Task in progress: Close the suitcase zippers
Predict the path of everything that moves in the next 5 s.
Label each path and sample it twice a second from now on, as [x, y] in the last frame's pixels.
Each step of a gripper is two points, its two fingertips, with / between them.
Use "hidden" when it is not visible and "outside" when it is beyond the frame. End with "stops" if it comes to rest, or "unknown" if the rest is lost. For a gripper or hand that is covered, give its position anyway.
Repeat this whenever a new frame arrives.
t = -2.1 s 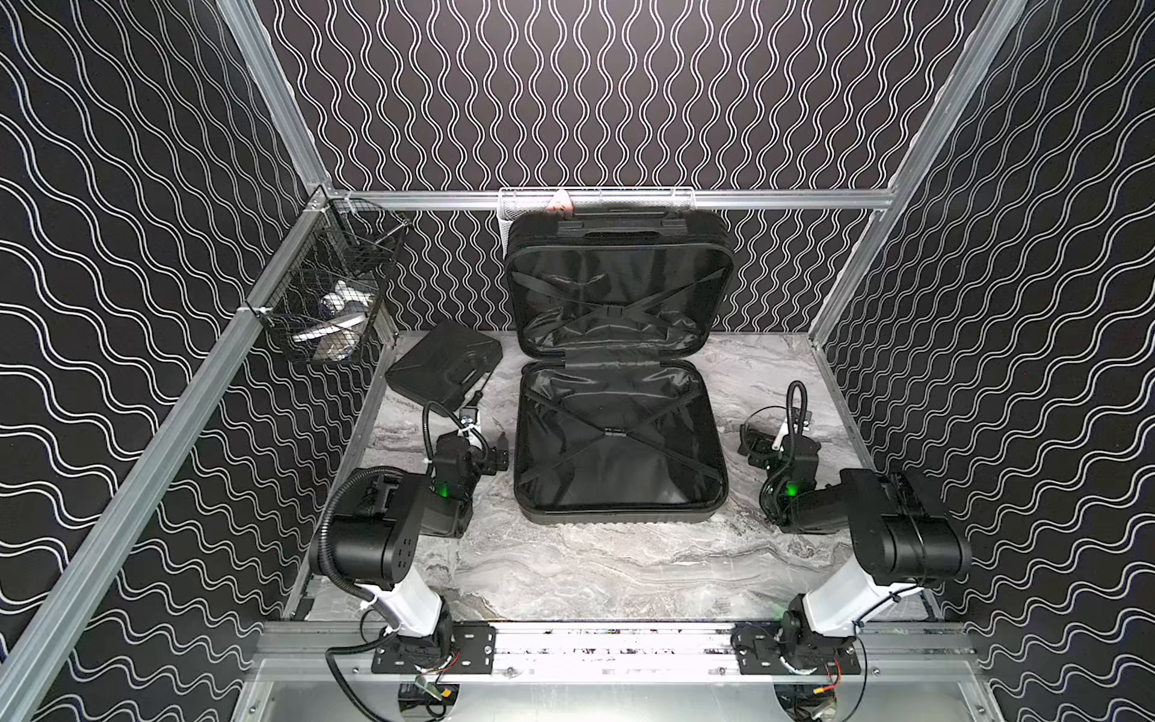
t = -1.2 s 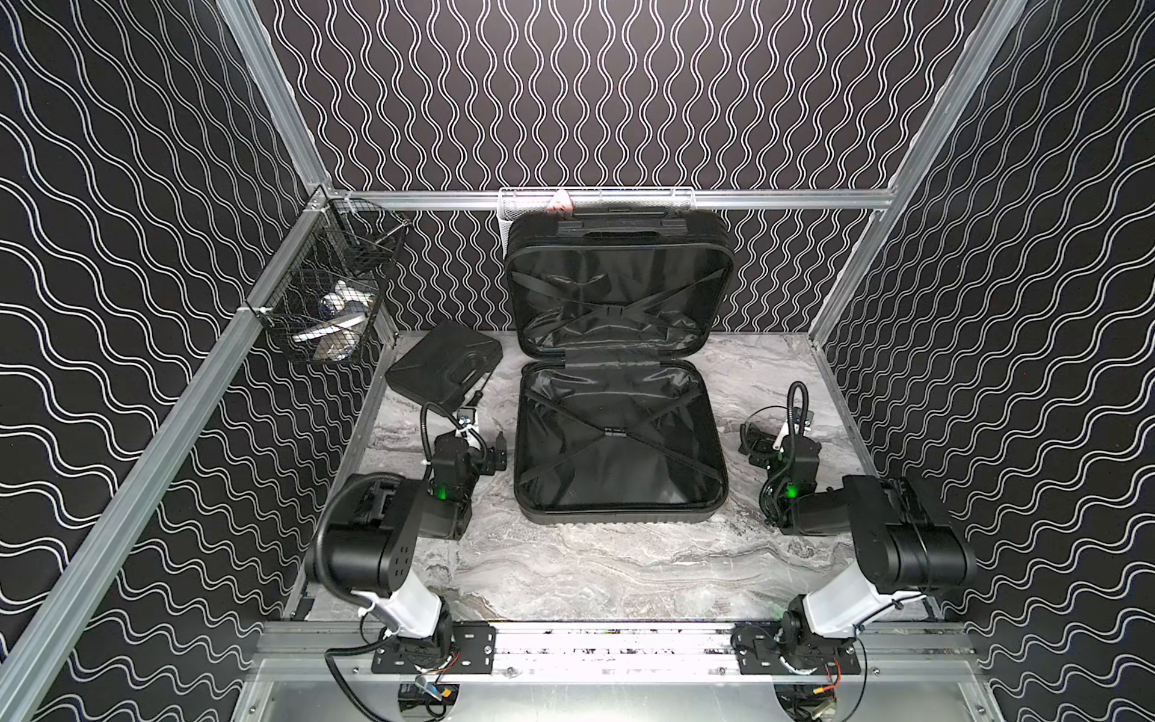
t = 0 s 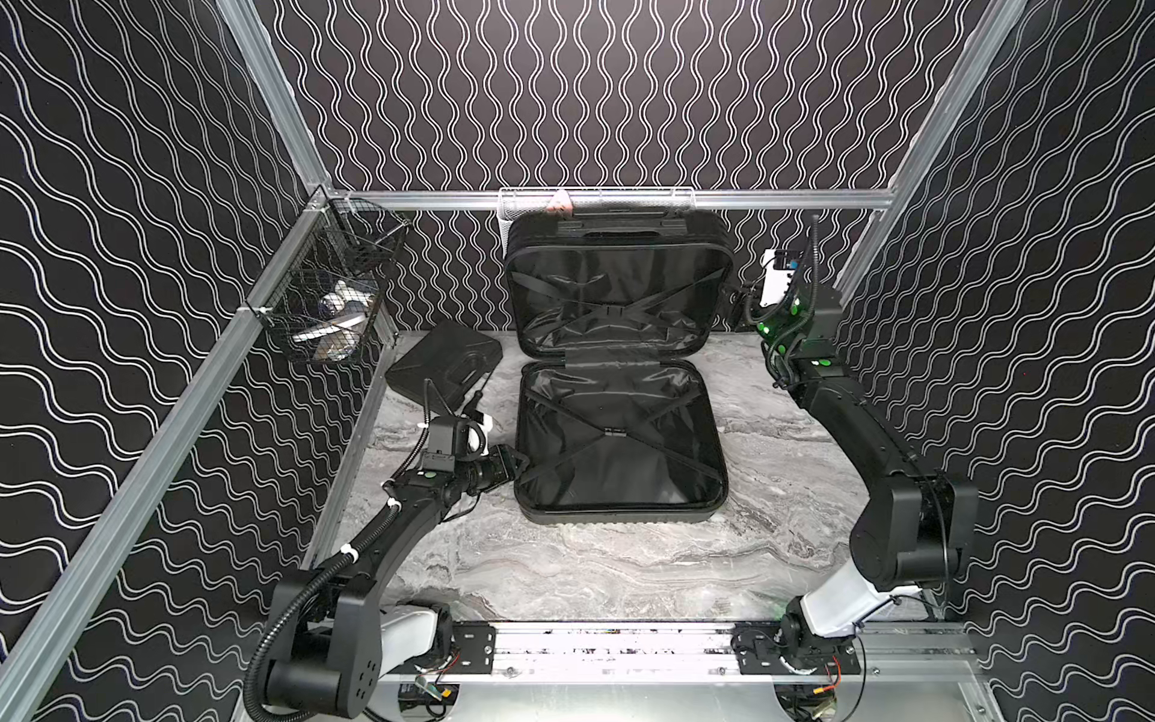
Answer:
black hard-shell suitcase: [619, 366] [622, 369] [626, 390] [627, 417] [610, 428] [604, 428] [579, 421] [570, 417] [575, 422] [582, 429] [569, 418]
left gripper: [525, 467]/[523, 458] [521, 469]/[519, 460] [514, 455]/[510, 446] [487, 437]/[485, 426] [485, 448]/[481, 437] [496, 456]/[492, 445] [502, 453]/[497, 443] [529, 454]/[526, 443] [537, 451]/[534, 440] [536, 451]/[532, 440] [499, 394]/[499, 383]
right gripper: [745, 316]/[747, 305] [731, 314]/[733, 303] [732, 370]/[734, 360] [729, 434]/[731, 425] [727, 480]/[730, 470] [707, 493]/[711, 484] [659, 493]/[662, 486] [644, 485]/[648, 478] [663, 480]/[667, 472] [695, 473]/[698, 464] [683, 503]/[687, 494]

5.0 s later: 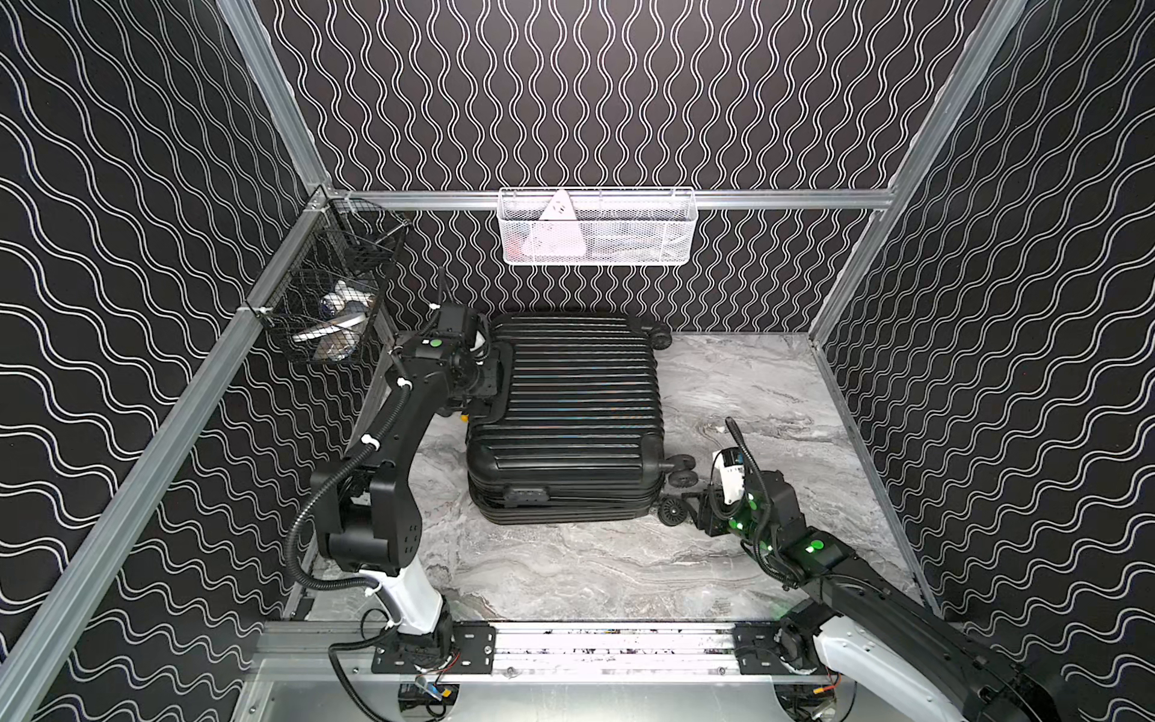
left gripper: [496, 390]/[496, 379] [484, 377]/[485, 366] [483, 377]/[485, 366] [482, 377]/[484, 366] [481, 377]/[483, 366] [478, 375]/[480, 365] [479, 374]/[481, 363] [484, 366]/[485, 355] [544, 410]/[546, 399] [599, 484]/[600, 475] [627, 502]/[627, 492]
right gripper: [682, 505]/[686, 496] [664, 511]/[668, 502] [657, 505]/[661, 496] [650, 500]/[654, 490] [644, 495]/[647, 487] stops

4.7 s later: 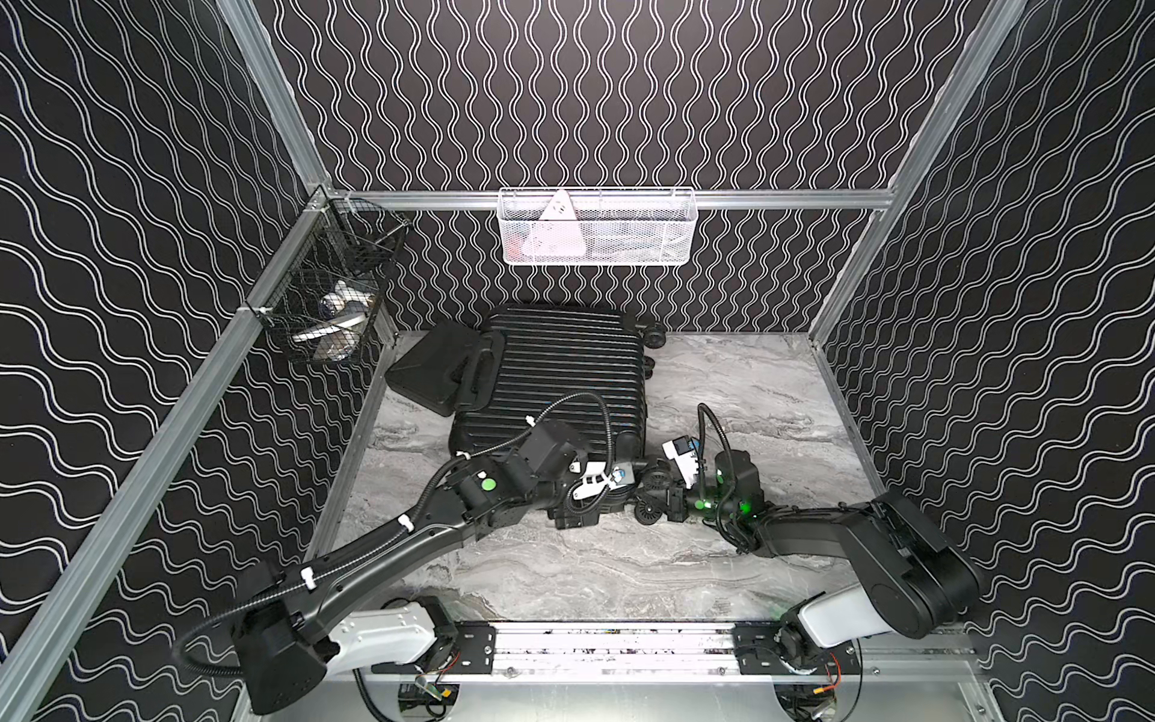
black hard-shell suitcase: [550, 410] [554, 408] [555, 407] [556, 406] [556, 406] [556, 407] [556, 408] [560, 413] [565, 417] [568, 419] [576, 419]
left gripper: [615, 513]/[615, 504] [635, 495]/[635, 484] [643, 483]/[642, 473] [623, 459]/[621, 450] [530, 400]/[529, 389] [481, 372]/[481, 361] [482, 380]/[482, 369] [487, 400]/[487, 389] [497, 419]/[497, 409] [502, 432]/[502, 421] [516, 443]/[518, 433]
right gripper: [637, 491]/[641, 484] [641, 500]/[644, 493] [633, 506]/[637, 500] [628, 511]/[631, 505] [627, 511]/[630, 505] [627, 511]/[630, 505] [628, 511]/[631, 505] [629, 512]/[633, 507] [627, 517]/[631, 511] [625, 514]/[629, 509] [608, 523]/[611, 518]

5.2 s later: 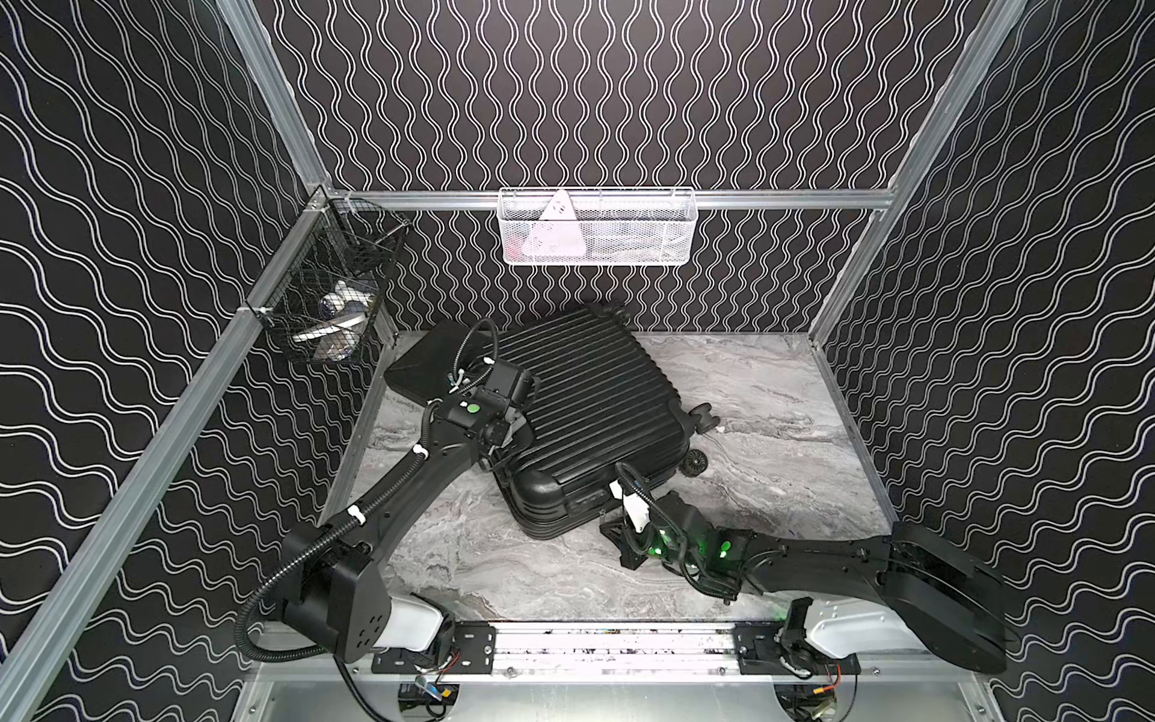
black hard-shell suitcase: [579, 419] [596, 417] [604, 418] [606, 419] [606, 419] [606, 420] [606, 423] [606, 420] [601, 415] stops
left gripper: [522, 448]/[525, 437] [547, 451]/[552, 442] [570, 408]/[571, 395] [539, 425]/[546, 415] [497, 457]/[505, 453] [525, 472]/[532, 468] [558, 492]/[565, 489] [585, 491]/[592, 488] [585, 485]/[592, 481] [596, 484]/[603, 479] [633, 489]/[640, 484]
right gripper: [599, 529]/[603, 523] [587, 545]/[590, 538] [631, 527]/[634, 521] [649, 519]/[653, 513] [648, 520]/[652, 514] [653, 521]/[656, 515] [668, 524]/[672, 518] [667, 529]/[671, 522] [655, 534]/[658, 527] [648, 531]/[651, 525] [655, 522]/[659, 515]

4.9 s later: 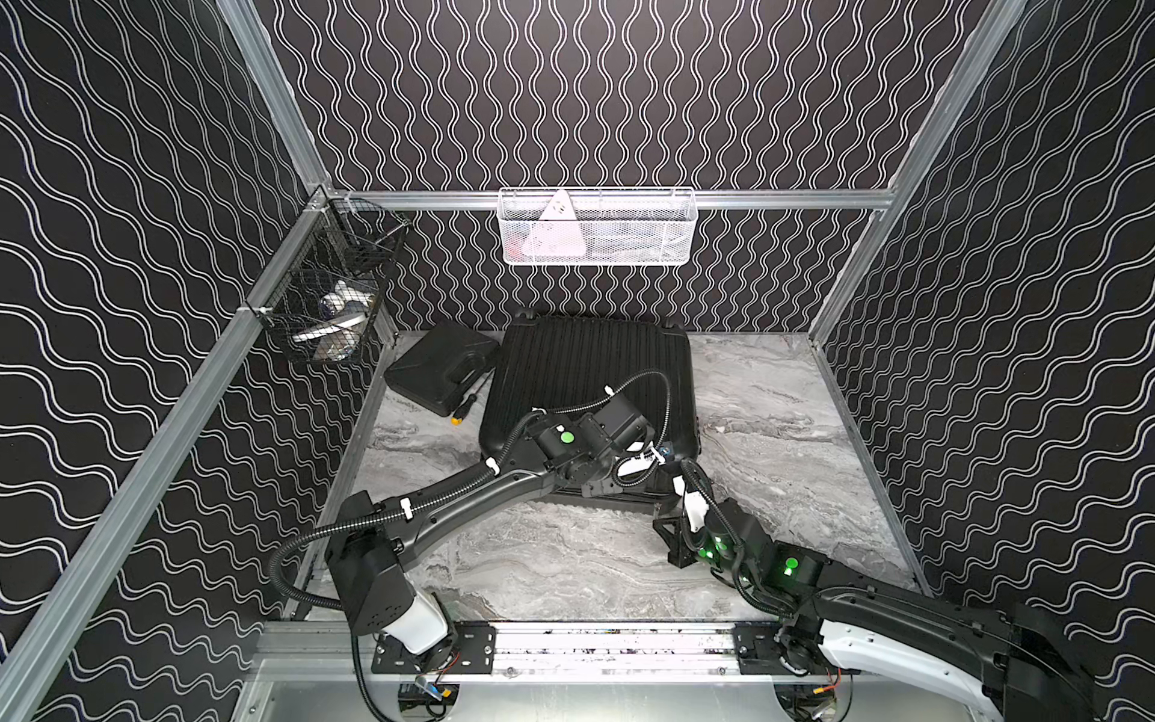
black hard-shell suitcase: [590, 412] [601, 418] [606, 421] [606, 421] [606, 421] [607, 421] [610, 420] [614, 417] [618, 413] stops
left gripper: [623, 493]/[630, 487] [662, 480]/[668, 474] [663, 480]/[669, 473] [638, 486]/[646, 478] [630, 486]/[637, 478] [634, 483]/[641, 476] [648, 478]/[656, 471] [667, 465]/[674, 458] [688, 445]/[695, 438] [700, 431]/[706, 423] [706, 424]/[711, 417]
right gripper: [652, 525]/[655, 518] [666, 512]/[670, 506] [672, 506]/[676, 501] [671, 507]/[675, 502] [671, 507]/[675, 502] [669, 509]/[672, 504] [663, 511]/[667, 506] [655, 512]/[659, 507] [642, 521]/[646, 516] [630, 532]/[634, 526] [628, 534]/[632, 529]

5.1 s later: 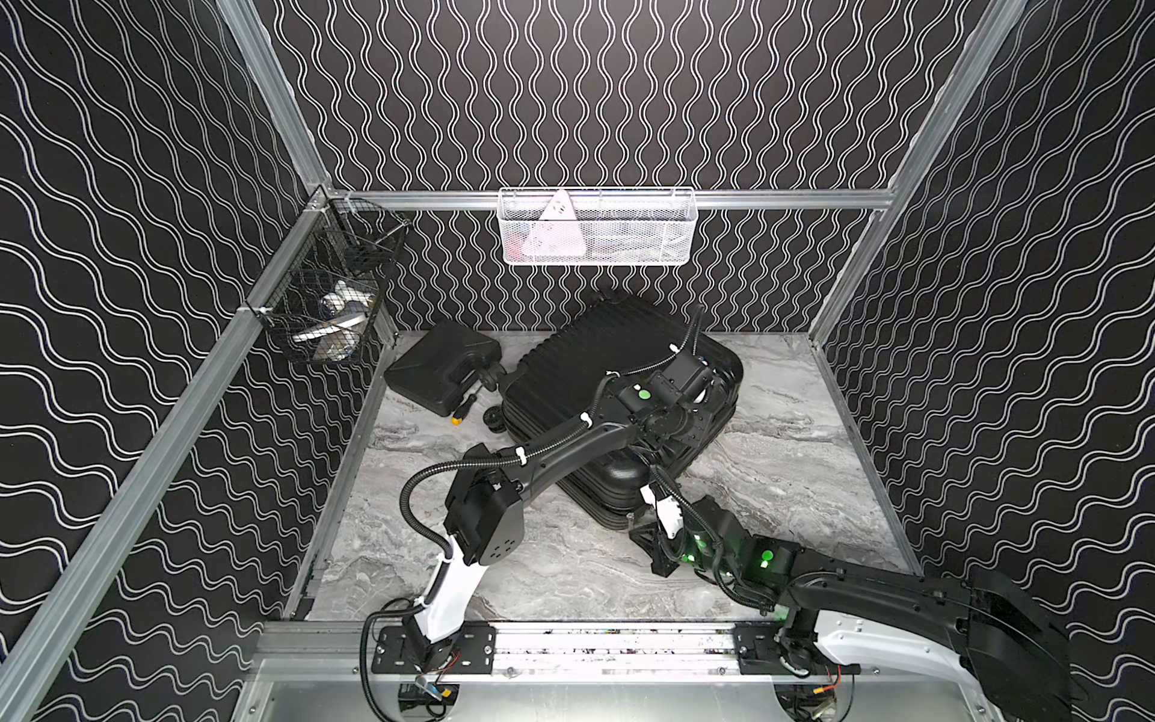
left gripper: [707, 422]/[713, 415] [711, 418]/[717, 411] [715, 415]/[720, 408] [731, 405]/[735, 396] [765, 393]/[772, 382] [599, 351]/[601, 335] [531, 370]/[531, 357] [532, 401]/[534, 389] [537, 433]/[541, 420] stops
right gripper: [628, 534]/[632, 529] [626, 534]/[629, 529] [617, 540]/[620, 534] [602, 557]/[604, 552] [642, 537]/[645, 532] [671, 513]/[676, 507] [675, 501]/[680, 494] [701, 486]/[706, 478] [729, 470]/[733, 461] [728, 498]/[731, 491] [729, 483]/[733, 474]

